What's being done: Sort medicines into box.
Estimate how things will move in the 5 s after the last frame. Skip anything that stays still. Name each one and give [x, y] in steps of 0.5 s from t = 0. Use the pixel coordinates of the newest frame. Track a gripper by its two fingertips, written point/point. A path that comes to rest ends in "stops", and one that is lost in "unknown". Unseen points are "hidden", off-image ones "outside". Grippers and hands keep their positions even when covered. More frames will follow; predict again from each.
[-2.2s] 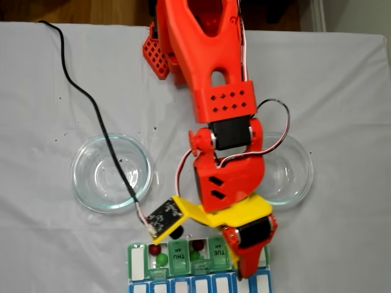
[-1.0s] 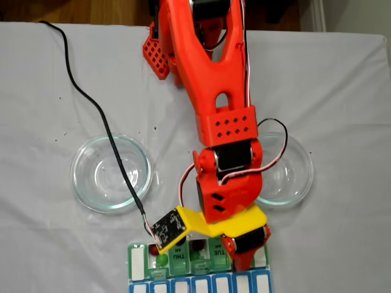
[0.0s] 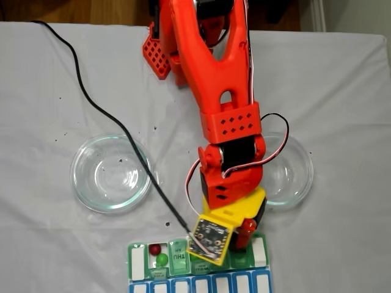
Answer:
green WED pillbox lid: [201, 267] [201, 267] [201, 267] [201, 267] [201, 267] [200, 262] [200, 261] [200, 261] [200, 261] [199, 259] [199, 256]
gripper: [242, 234]/[242, 234] [238, 223]/[238, 223] [241, 226]/[241, 226] [218, 266]/[218, 266] [203, 282]/[203, 282] [200, 267]/[200, 267] [198, 243]/[198, 243] [172, 271]/[172, 271] [197, 272]/[197, 272] [196, 266]/[196, 266] [206, 245]/[206, 245]

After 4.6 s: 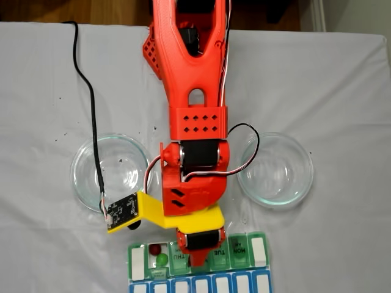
green FRI pillbox lid: [159, 273] [159, 273] [159, 273] [159, 273] [159, 273] hidden [158, 264] [158, 262] stops
gripper: [198, 263]/[198, 263] [207, 242]/[207, 242] [208, 246]/[208, 246] [181, 284]/[181, 284] [164, 290]/[164, 290] outside [155, 284]/[155, 284] [157, 267]/[157, 267] [152, 254]/[152, 254] [161, 242]/[161, 242] [159, 231]/[159, 231]

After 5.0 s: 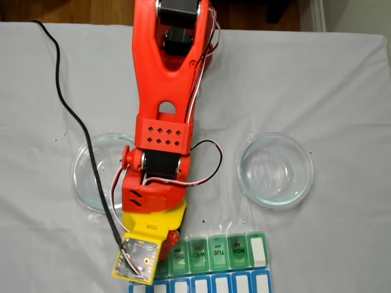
gripper: [159, 231]/[159, 231] [154, 217]/[154, 217] [163, 211]/[163, 211] [164, 226]/[164, 226] [138, 245]/[138, 245] [175, 165]/[175, 165] [177, 128]/[178, 128] [173, 139]/[173, 139] [175, 125]/[175, 125] stops

